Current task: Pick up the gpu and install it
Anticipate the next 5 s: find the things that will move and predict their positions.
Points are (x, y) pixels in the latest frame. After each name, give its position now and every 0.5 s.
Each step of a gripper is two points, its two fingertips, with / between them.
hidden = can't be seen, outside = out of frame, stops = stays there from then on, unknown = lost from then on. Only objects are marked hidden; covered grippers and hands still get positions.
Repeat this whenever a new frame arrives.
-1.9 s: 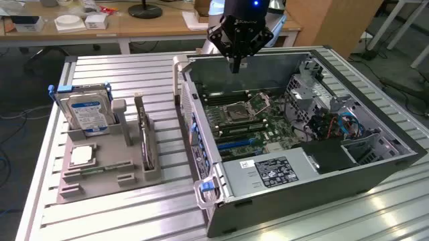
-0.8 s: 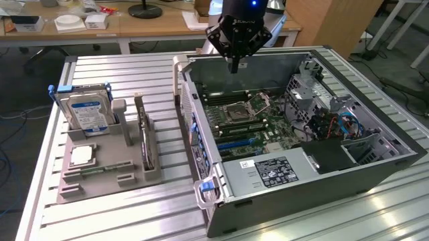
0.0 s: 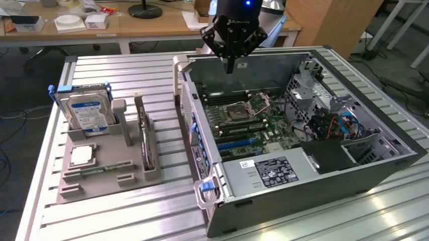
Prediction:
gripper: (228, 71)/(228, 71) (225, 72)/(225, 72) (222, 72)/(222, 72) (217, 73)/(217, 73) (212, 73)/(212, 73) (208, 73)/(208, 73) (204, 74)/(204, 74) (200, 74)/(200, 74) (194, 75)/(194, 75) (186, 76)/(186, 76) (177, 77)/(176, 77)

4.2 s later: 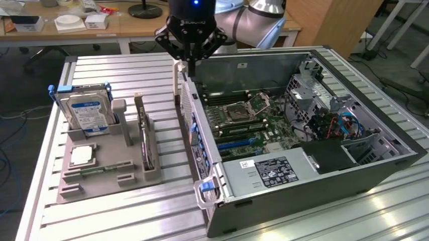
gripper: (191, 75)/(191, 75) (182, 76)/(182, 76) (173, 77)/(173, 77) (164, 78)/(164, 78) (154, 79)/(154, 79) (145, 80)/(145, 80) (135, 81)/(135, 81) (131, 81)/(131, 81) stops

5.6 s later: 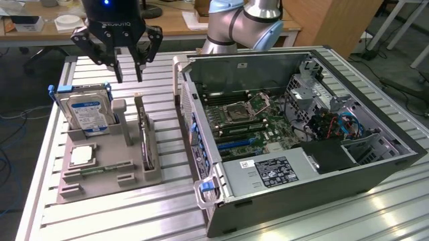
gripper: (138, 81)/(124, 82) (139, 80)/(122, 82) (139, 82)/(122, 84) (140, 86)/(122, 88) (140, 88)/(122, 90) (140, 90)/(123, 92) (141, 93)/(124, 96) (141, 97)/(125, 99) (142, 100)/(125, 102) (142, 102)/(126, 105) (143, 104)/(126, 106)

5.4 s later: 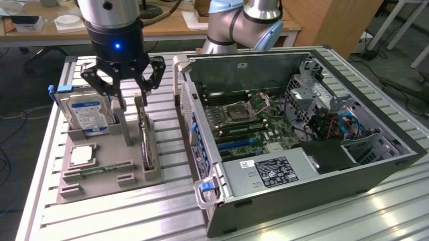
gripper: (144, 104)/(125, 107) (145, 106)/(125, 110) (146, 112)/(126, 115) (146, 116)/(127, 119) (147, 119)/(128, 122) (148, 121)/(129, 124) (149, 123)/(130, 127) (149, 126)/(131, 130) (151, 129)/(132, 132) (151, 133)/(133, 136) (152, 136)/(134, 140)

